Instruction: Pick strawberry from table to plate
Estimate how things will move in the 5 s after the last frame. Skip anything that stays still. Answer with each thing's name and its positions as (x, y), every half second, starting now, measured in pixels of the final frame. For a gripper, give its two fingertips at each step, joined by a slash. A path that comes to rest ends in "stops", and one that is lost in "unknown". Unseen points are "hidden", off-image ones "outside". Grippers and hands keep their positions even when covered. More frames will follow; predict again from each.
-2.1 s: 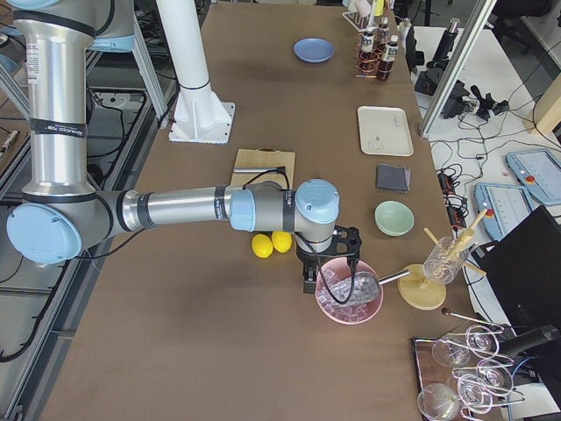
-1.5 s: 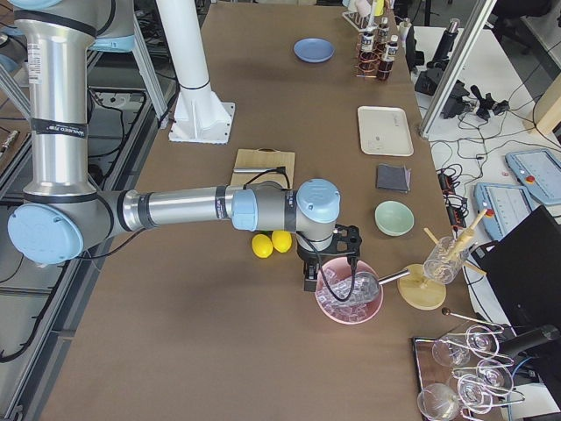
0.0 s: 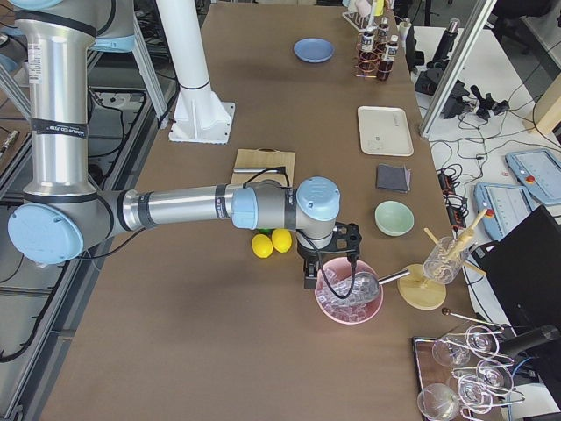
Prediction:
robot's left gripper: outside outside outside outside outside outside (315, 1)/(309, 7) (321, 16)/(317, 22) (322, 30)/(318, 37) (320, 38)/(316, 44) (315, 42)/(313, 44)
robot's right gripper: (311, 252)/(310, 283) (309, 253)/(308, 284) (309, 253)/(308, 284) (309, 253)/(308, 284) (309, 252)/(308, 283) (312, 248)/(311, 279) (321, 232)/(321, 261) (328, 218)/(328, 245) (330, 205)/(328, 231) (332, 200)/(330, 225) (333, 198)/(331, 223)

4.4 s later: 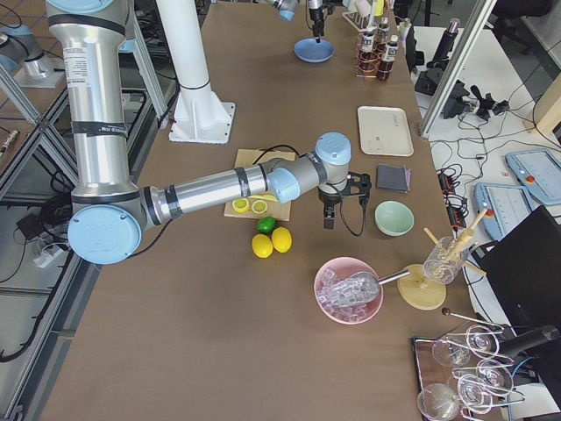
blue plate: (314, 50) (316, 48) (319, 46) (321, 47) (320, 60) (319, 72) (313, 86) (305, 102) (297, 117) (294, 124) (294, 125)
robot's left gripper: (321, 37)/(317, 44) (316, 40)/(313, 44) (315, 44)/(315, 44) (326, 34)/(326, 34) (326, 41)/(326, 41) (317, 62)/(317, 62) (313, 81)/(313, 81) (299, 105)/(299, 105) (295, 111)/(295, 111) (296, 108)/(296, 110) (296, 96)/(295, 103)
robot's right gripper: (331, 201)/(329, 226) (333, 198)/(331, 223) (333, 198)/(331, 223) (332, 197)/(330, 221) (332, 190)/(330, 213) (332, 176)/(330, 196) (327, 170)/(325, 188) (322, 169)/(320, 187) stops

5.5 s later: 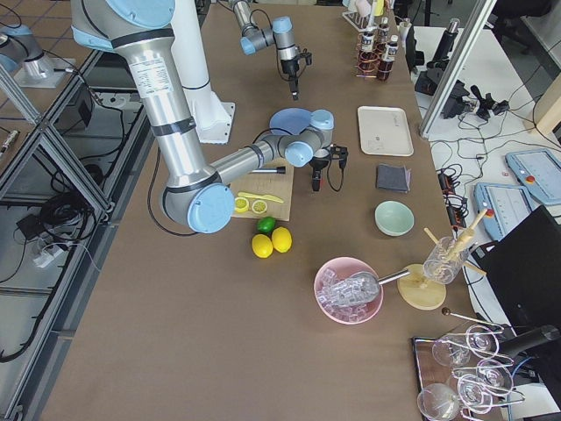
red strawberry: (319, 182) (320, 179) (318, 164) (315, 146) (308, 133) (302, 130) (297, 127) stops
robot's left gripper: (297, 94)/(295, 100) (297, 87)/(295, 93) (303, 80)/(301, 86) (318, 54)/(311, 61) (321, 32)/(314, 40) (320, 20)/(314, 26) (321, 15)/(315, 21) (322, 13)/(316, 19) (323, 13)/(316, 20) (323, 7)/(317, 14) outside/(313, 4)
robot's right gripper: (318, 174)/(316, 190) (318, 178)/(317, 184) (322, 169)/(322, 175) (316, 146)/(315, 151) (302, 127)/(301, 133) (296, 124)/(296, 129) (295, 127)/(295, 132) (293, 125)/(293, 130) (297, 116)/(295, 129) (311, 116)/(309, 131) (326, 162)/(330, 182)

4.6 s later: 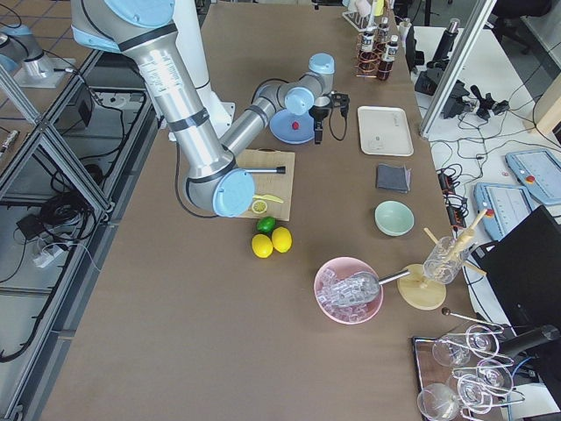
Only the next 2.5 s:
robot's left gripper: (323, 4)/(316, 11) outside/(312, 2) outside outside stops
robot's right gripper: (316, 125)/(316, 142) (326, 177)/(332, 199) (306, 231)/(313, 258) (291, 257)/(293, 288) (285, 270)/(286, 302) (286, 268)/(286, 301)

